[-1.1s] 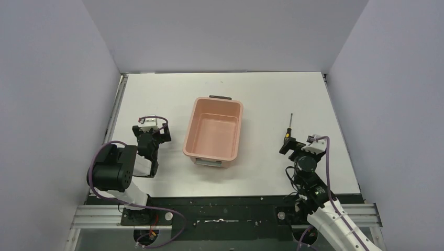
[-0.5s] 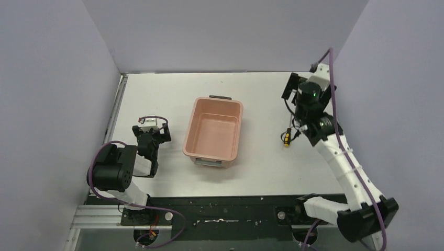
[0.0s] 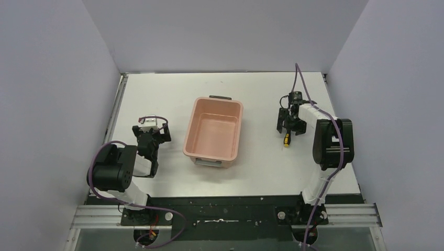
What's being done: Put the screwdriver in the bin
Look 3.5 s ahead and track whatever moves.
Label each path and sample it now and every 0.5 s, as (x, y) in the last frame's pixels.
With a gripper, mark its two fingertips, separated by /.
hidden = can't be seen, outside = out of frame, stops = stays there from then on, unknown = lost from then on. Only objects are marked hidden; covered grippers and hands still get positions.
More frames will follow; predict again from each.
black and yellow screwdriver: (289, 131) (290, 118) (232, 98) (213, 126) (219, 141) stops
right gripper: (280, 131)/(300, 134) (287, 118)/(294, 119) (229, 103)/(236, 104) (210, 130)/(218, 129) (210, 140)/(226, 138) (221, 126)/(254, 123) (261, 118)/(300, 118) (273, 137)/(309, 139)

